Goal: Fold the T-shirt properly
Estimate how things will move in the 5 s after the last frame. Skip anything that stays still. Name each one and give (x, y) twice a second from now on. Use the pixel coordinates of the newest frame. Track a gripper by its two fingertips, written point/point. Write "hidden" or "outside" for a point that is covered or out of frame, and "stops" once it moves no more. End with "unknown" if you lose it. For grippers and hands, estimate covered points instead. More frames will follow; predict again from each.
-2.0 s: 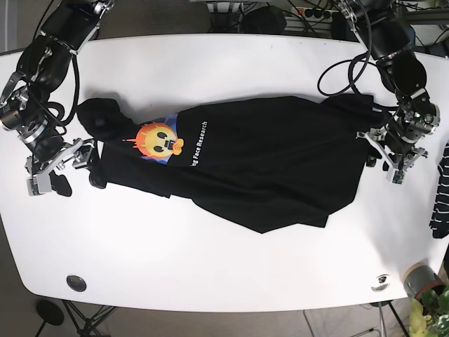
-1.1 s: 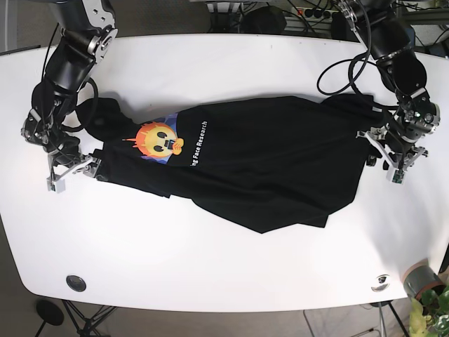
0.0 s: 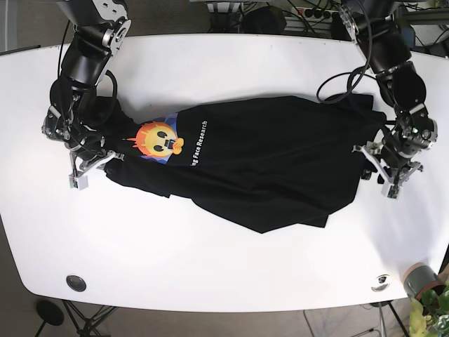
black T-shirt with lion print: (242, 155) (242, 155) (242, 155) (244, 153) (248, 147) (251, 143) (252, 142) (254, 141) (254, 140) (256, 139) (280, 143)
robot's left gripper: (378, 185)/(364, 181) (379, 218)/(355, 222) (349, 229)/(326, 233) (327, 216)/(305, 220) (354, 186)/(331, 186) (365, 175)/(341, 175) (364, 192)/(340, 195) (348, 195)/(327, 202) (340, 196)/(328, 200) (341, 194)/(341, 194) (373, 217)/(372, 217)

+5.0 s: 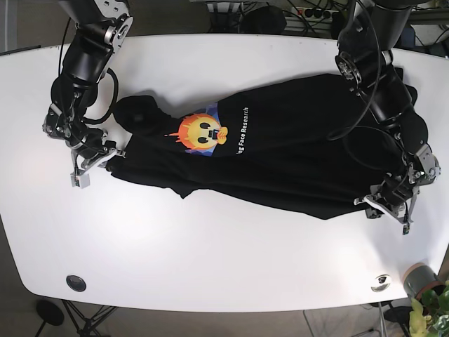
black T-shirt with lion print: (280, 143) (288, 150) (287, 171) (286, 192) (278, 189) (269, 187) stops
robot's left gripper: (373, 217)/(372, 217) (383, 226)/(382, 227) (379, 246)/(378, 246) (376, 291)/(375, 291) (373, 268)/(372, 268) (377, 246)/(376, 246) (377, 236)/(376, 236) (383, 234)/(382, 234) (383, 231)/(382, 231) stops
robot's right gripper: (118, 169)/(117, 169) (114, 184)/(113, 183) (95, 222)/(94, 222) (55, 276)/(54, 276) (77, 263)/(73, 262) (136, 222)/(115, 219) (166, 208)/(146, 205) (183, 209)/(163, 206) (180, 212)/(172, 210) (176, 215)/(174, 214) (167, 227)/(165, 226)

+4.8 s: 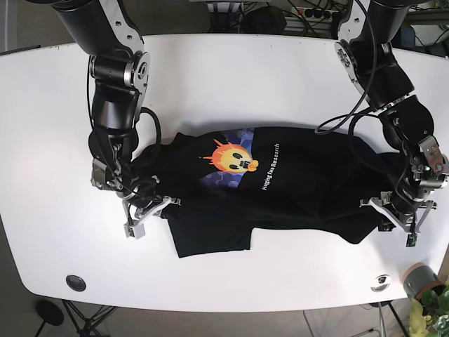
black T-shirt with lion print: (269, 183) (268, 192) (269, 244) (270, 298) (259, 268) (248, 237) (236, 206) (239, 190) (242, 174) (245, 161) (245, 162)
robot's left gripper: (383, 231)/(382, 231) (376, 257)/(375, 257) (378, 313)/(376, 313) outside outside (383, 259)/(382, 259) (370, 183)/(369, 182) (382, 145)/(381, 145) (393, 132)/(392, 132) (397, 129)/(397, 129) (400, 127)/(400, 127)
robot's right gripper: (173, 215)/(171, 215) (139, 255)/(137, 255) (96, 322)/(93, 321) outside outside (72, 273)/(70, 273) (84, 188)/(82, 188) (88, 137)/(86, 137) (93, 126)/(91, 126) (98, 126)/(96, 126) (96, 128)/(94, 128)

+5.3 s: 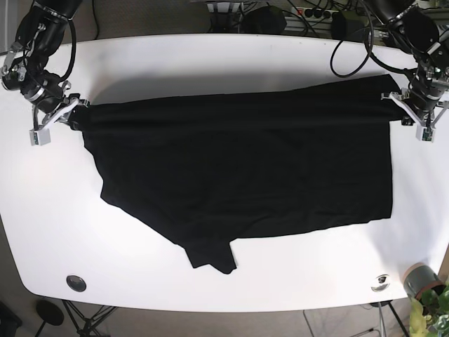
black T-shirt with lion print: (245, 163) (245, 163) (247, 164) (247, 163) (247, 163) (247, 163) (247, 163) (247, 163) (247, 163) (245, 150) (242, 128)
robot's left gripper: (407, 126)/(407, 126) (405, 128)/(405, 128) (406, 128)/(405, 128) (411, 137)/(397, 136) (415, 142)/(395, 140) (402, 125)/(383, 123) (407, 120)/(387, 119) (397, 97)/(379, 97) (383, 98)/(381, 98) (383, 84)/(381, 84) (391, 71)/(389, 71)
robot's right gripper: (86, 127)/(84, 127) (88, 131)/(86, 130) (95, 152)/(93, 152) (104, 155)/(77, 152) (96, 144)/(66, 142) (107, 134)/(79, 131) (100, 134)/(87, 132) (101, 132)/(89, 130) (97, 129)/(95, 129) (95, 110)/(93, 110) (95, 72)/(93, 72)

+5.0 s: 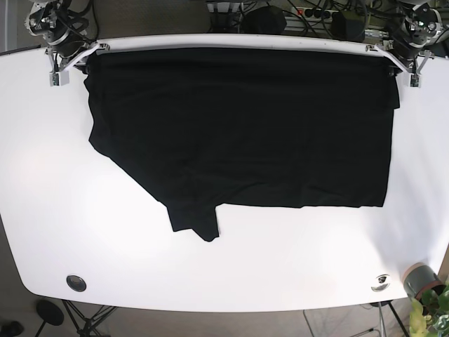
robot's left gripper: (391, 71)/(389, 71) (401, 70)/(388, 69) (413, 111)/(398, 109) (402, 155)/(387, 152) (385, 170)/(370, 166) (383, 165)/(368, 161) (384, 163)/(369, 159) (384, 163)/(369, 159) (390, 160)/(376, 157) (405, 189)/(391, 192) (407, 186)/(385, 194)
robot's right gripper: (95, 72)/(93, 72) (105, 72)/(86, 71) (102, 105)/(76, 105) (114, 161)/(88, 164) (142, 208)/(116, 211) (165, 224)/(142, 224) (172, 213)/(149, 213) (197, 212)/(174, 213) (193, 209)/(188, 209) (192, 211)/(190, 212) (192, 213)/(190, 213)

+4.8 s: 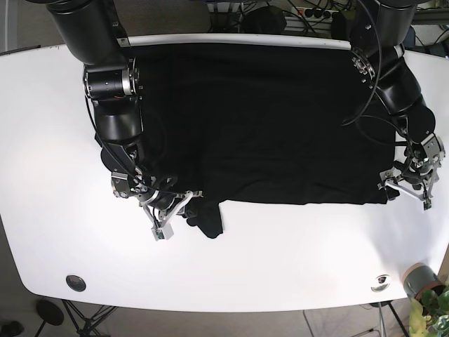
black T-shirt with lion print: (246, 124) (246, 124) (246, 124) (246, 124) (234, 143) (230, 145) (228, 129) (227, 116) (227, 114) (228, 112) (228, 110)
robot's left gripper: (414, 191)/(391, 199) (401, 190)/(380, 200) (379, 198)/(357, 203) (370, 194)/(370, 194) (378, 202)/(377, 202) (380, 196)/(379, 196) (380, 176)/(379, 176) (378, 148)/(377, 147) (376, 128)/(375, 128) (381, 127)/(364, 125) (380, 127)/(363, 124)
robot's right gripper: (193, 213)/(191, 213) (192, 213)/(190, 213) (192, 213)/(190, 213) (193, 217)/(191, 217) (179, 236)/(177, 236) (153, 228)/(150, 229) (140, 197)/(138, 197) (133, 154)/(131, 154) (141, 123)/(131, 123) (129, 137)/(106, 136) (125, 165)/(105, 161)

